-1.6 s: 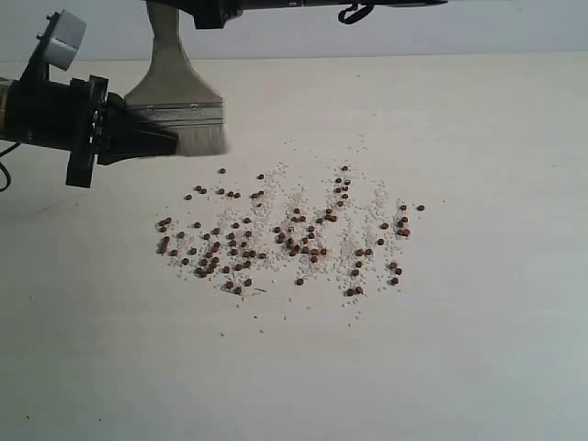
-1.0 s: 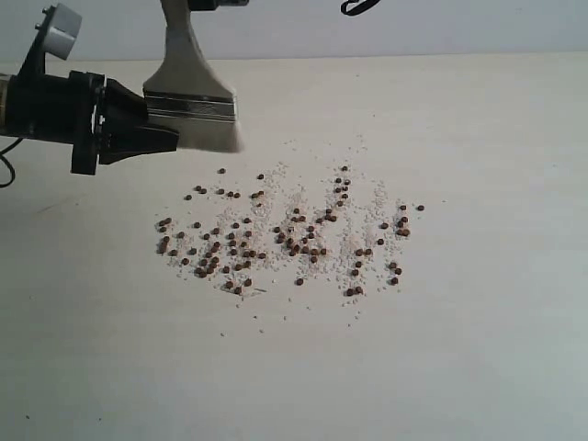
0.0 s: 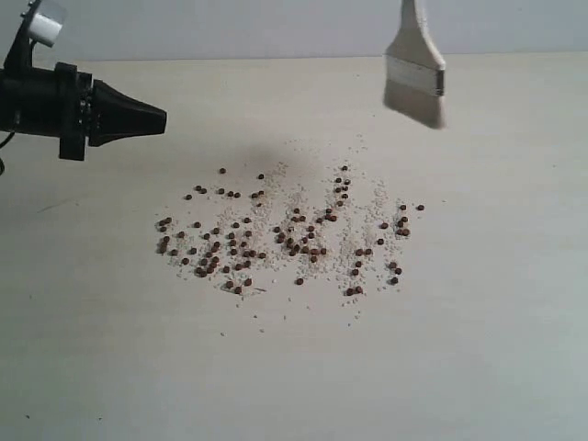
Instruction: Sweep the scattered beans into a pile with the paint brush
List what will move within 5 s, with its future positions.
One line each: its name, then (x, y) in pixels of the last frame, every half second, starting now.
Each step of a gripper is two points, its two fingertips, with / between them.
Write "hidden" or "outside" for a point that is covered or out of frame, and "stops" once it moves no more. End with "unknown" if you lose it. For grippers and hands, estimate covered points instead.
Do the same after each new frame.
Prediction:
wide paint brush with wooden handle: (414, 53) (467, 60) (510, 69) (508, 85) (516, 107) (524, 129) (530, 147) (527, 150) (523, 151) (518, 152) (514, 152)
left gripper: (165, 126)/(165, 116) (117, 121)/(115, 110) (78, 118)/(74, 105) outside outside outside outside outside outside outside outside

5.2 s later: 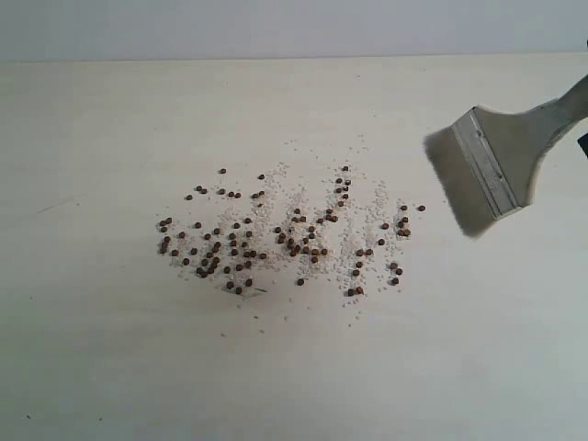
wide paint brush with wooden handle: (514, 152) (513, 152) (500, 155) (516, 125) (531, 132) (483, 150) (397, 148) (410, 145) (450, 142) (470, 159) (476, 187)
right gripper: outside outside (561, 44)/(568, 33) (566, 16)/(575, 11) (567, 33)/(578, 30) (506, 72)/(518, 69) (416, 75)/(428, 72) (433, 68)/(446, 65) (478, 61)/(490, 57) (496, 75)/(509, 71) (498, 103)/(511, 99)

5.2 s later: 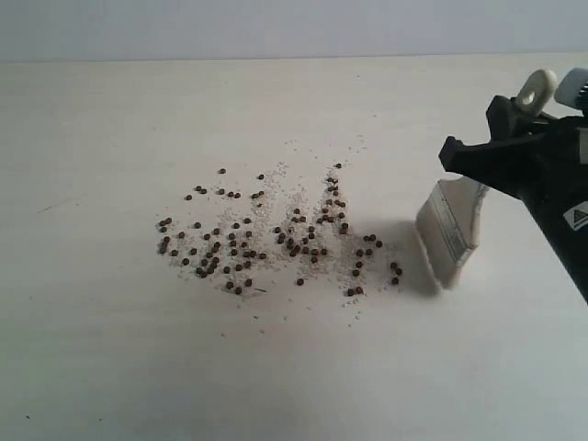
wide paint brush with wooden handle: (472, 191) (430, 217) (398, 208) (323, 181) (249, 155) (163, 149) (186, 184) (230, 167) (226, 149) (185, 189) (222, 213)
brown beans with white grains: (280, 234) (271, 234) (260, 233) (260, 233) (260, 233) (260, 233) (261, 233) (266, 233) (266, 233) (266, 233) (284, 233)
right gripper: (494, 107)/(507, 103) (463, 138)/(476, 134) (425, 130)/(438, 126) (354, 102)/(367, 99) (283, 74)/(296, 72) (198, 74)/(211, 72) (206, 118)/(218, 118) (246, 103)/(258, 105) (237, 75)/(250, 77) (182, 114)/(196, 114) (231, 148)/(245, 149)

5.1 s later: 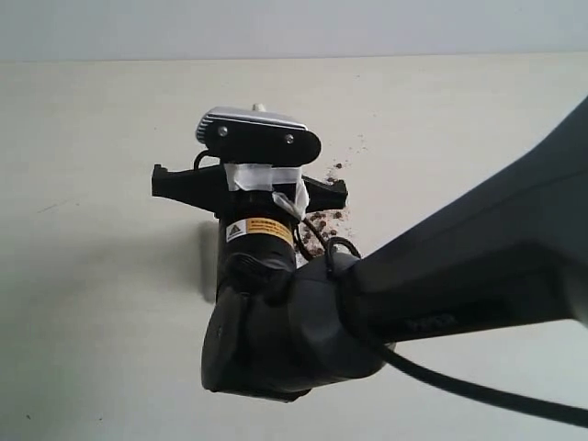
wide paint brush with wooden handle: (234, 216) (251, 207) (257, 197) (261, 197) (251, 163) (250, 146) (253, 137) (255, 127) (280, 129) (283, 94) (274, 165)
brown beans with white grains: (288, 233) (297, 233) (300, 233) (301, 233) (301, 233) stops
right gripper: (246, 154)/(260, 155) (245, 143)/(259, 142) (242, 130)/(256, 128) (242, 126)/(256, 124) (242, 90)/(258, 87) (248, 77)/(263, 75) (256, 71)/(269, 71) (264, 66)/(275, 67) (287, 68)/(298, 69) (286, 26)/(297, 28) (288, 84)/(300, 84)

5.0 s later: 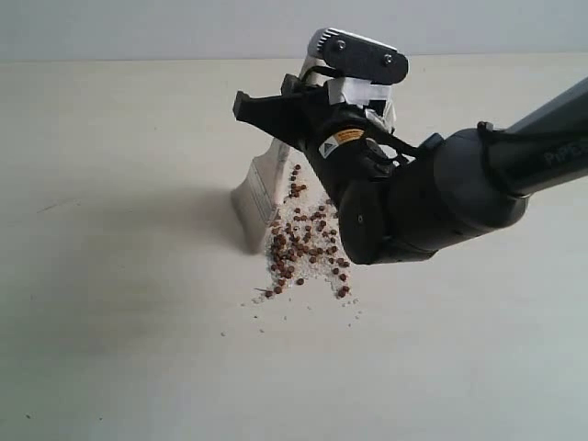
wide paint brush with wooden handle: (274, 165) (291, 161) (308, 156) (309, 172) (266, 247) (295, 237) (317, 216) (318, 191) (306, 148) (298, 152) (304, 168)
brown beans with white grains: (306, 233) (308, 233) (309, 233) (311, 233) (311, 233) (313, 232) (318, 231) stops
right gripper: (288, 84)/(300, 84) (308, 78)/(320, 78) (327, 72)/(340, 72) (327, 86)/(340, 83) (273, 158)/(283, 149) (297, 153)/(309, 147) (322, 134)/(334, 130) (322, 107)/(335, 104) (324, 66)/(337, 65) (321, 74)/(333, 73) (325, 92)/(338, 93)

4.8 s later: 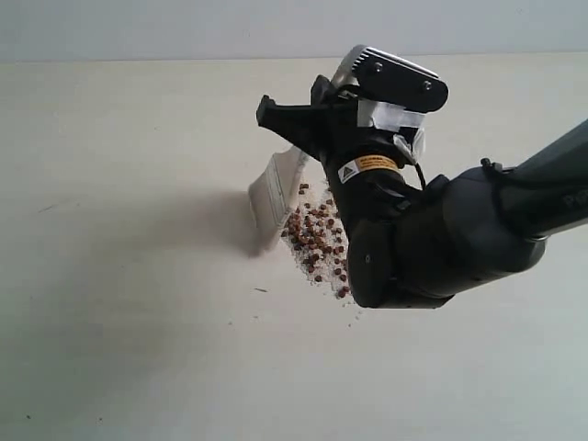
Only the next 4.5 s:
wide paint brush with wooden handle: (294, 162) (317, 174) (326, 168) (310, 137) (293, 122) (314, 133) (337, 112) (355, 78) (371, 52) (378, 59)
brown beans with white grains: (318, 231) (325, 231) (330, 231) stops
right gripper: (318, 85)/(331, 85) (334, 100)/(347, 101) (340, 100)/(353, 102) (328, 60)/(341, 62) (310, 44)/(322, 45) (323, 66)/(335, 68) (344, 52)/(353, 54) (362, 23)/(368, 24) (375, 0)/(379, 0) (368, 1)/(372, 0)

